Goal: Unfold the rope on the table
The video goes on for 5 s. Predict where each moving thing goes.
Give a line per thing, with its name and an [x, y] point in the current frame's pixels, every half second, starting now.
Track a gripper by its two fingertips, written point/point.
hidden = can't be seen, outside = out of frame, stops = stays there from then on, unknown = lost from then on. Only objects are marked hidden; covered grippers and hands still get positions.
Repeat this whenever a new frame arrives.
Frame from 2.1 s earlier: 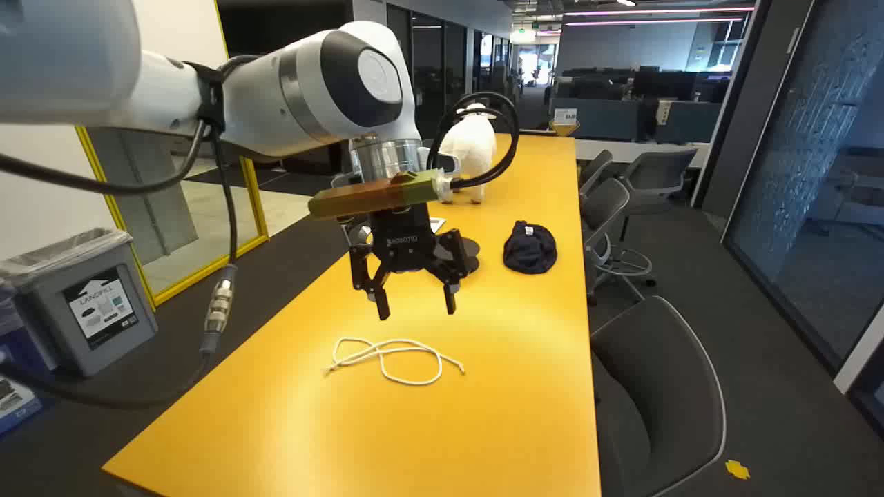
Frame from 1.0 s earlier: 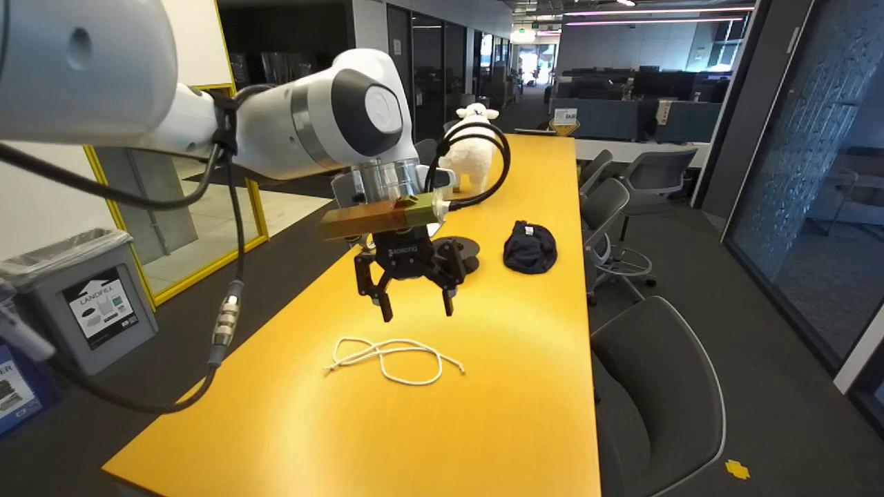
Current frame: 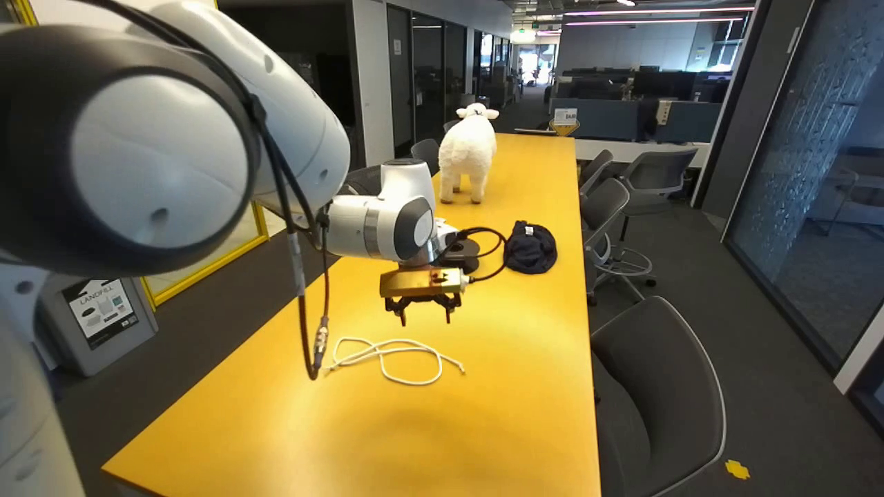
gripper: [447, 321]/[407, 324] [454, 340]/[417, 342] [450, 346]/[415, 348] [450, 357]/[417, 356] [446, 366]/[413, 362] [446, 365]/[413, 361] [442, 367]/[419, 364] [434, 366]/[430, 366] [433, 360]/[432, 360] [437, 357]/[436, 356] [440, 380]/[438, 379]

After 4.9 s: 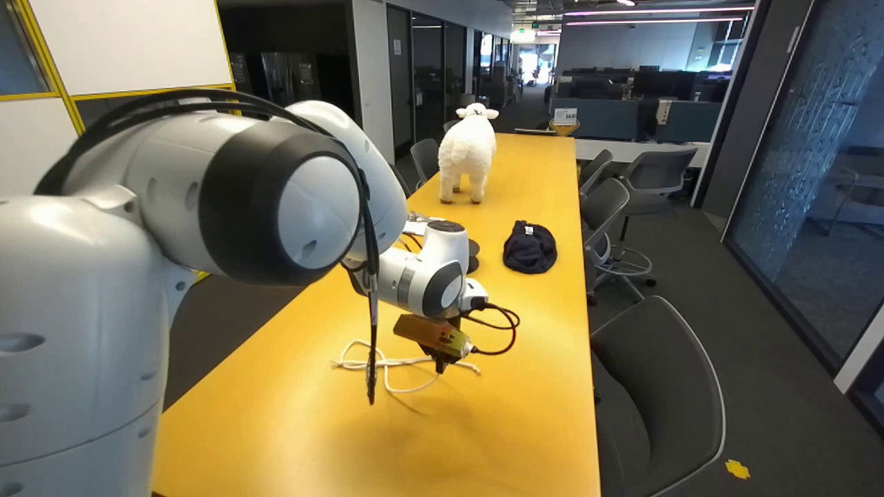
white rope: [401, 367] [407, 387] [410, 400] stops
gripper: [441, 371]/[440, 371] [429, 417]/[427, 416] [427, 451]/[426, 450] [437, 453]/[430, 445] [448, 424]/[418, 408] [418, 385]/[380, 378] [398, 374]/[360, 377] [399, 374]/[365, 385] [393, 366]/[362, 381] stops

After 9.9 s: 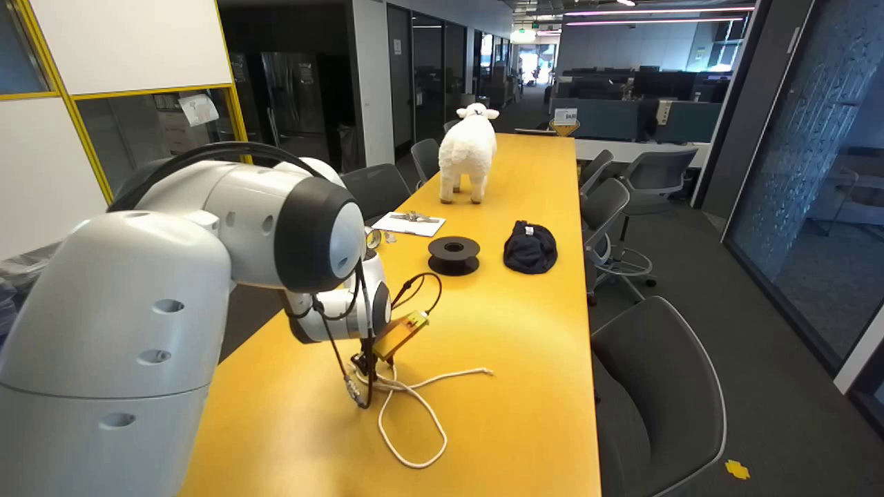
white rope: [410, 406] [411, 406] [412, 406] [414, 405] [418, 400] [425, 401] [432, 416] stops
gripper: [389, 363]/[373, 377] [380, 374]/[379, 375] [377, 380]/[376, 381] [375, 370]/[374, 371] [401, 338]/[399, 339] [464, 340]/[462, 340] [505, 381]/[504, 381] [510, 403]/[508, 403] [511, 405]/[492, 401] [476, 393]/[443, 381] [460, 382]/[433, 365]

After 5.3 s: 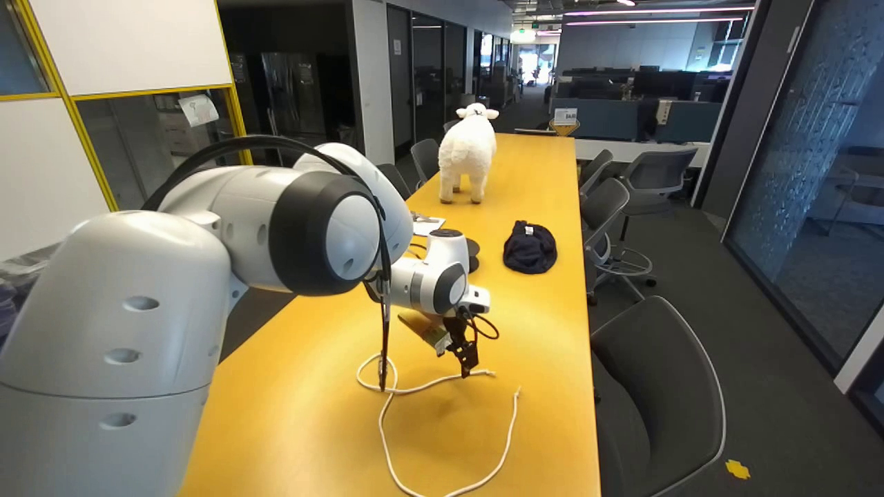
white rope: [437, 421] [437, 421] [437, 421] [437, 421] [437, 421] [437, 421] [432, 421] [420, 422] [411, 424] stops
gripper: [465, 376]/[442, 357] [471, 381]/[456, 358] [472, 386]/[461, 361] [473, 388]/[463, 363] [470, 382]/[466, 371] [470, 377]/[469, 376] [462, 378]/[461, 377] [413, 382]/[413, 381] [368, 402]/[369, 401] [340, 429]/[341, 428] [336, 449]/[337, 448]

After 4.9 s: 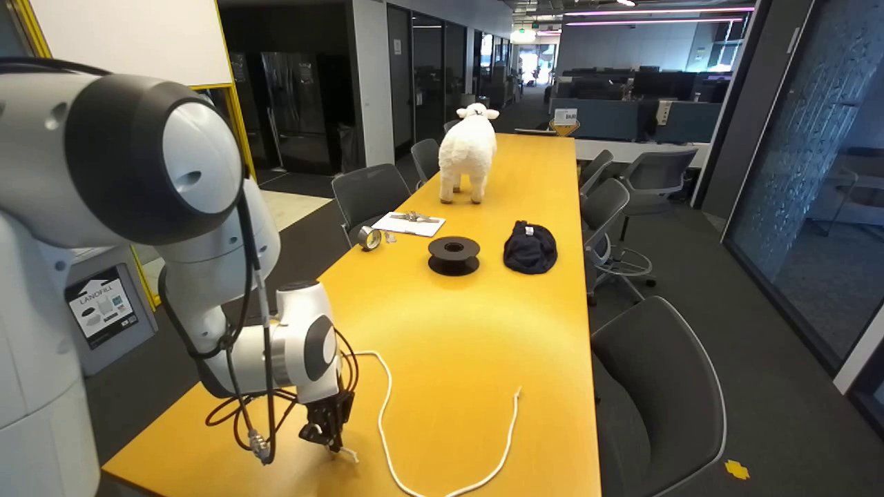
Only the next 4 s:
gripper: [335, 448]/[337, 446] [339, 455]/[351, 434] [357, 444]/[361, 403] [368, 410]/[354, 375] [395, 374]/[357, 350] [418, 345]/[367, 339] [404, 343]/[347, 338] stops

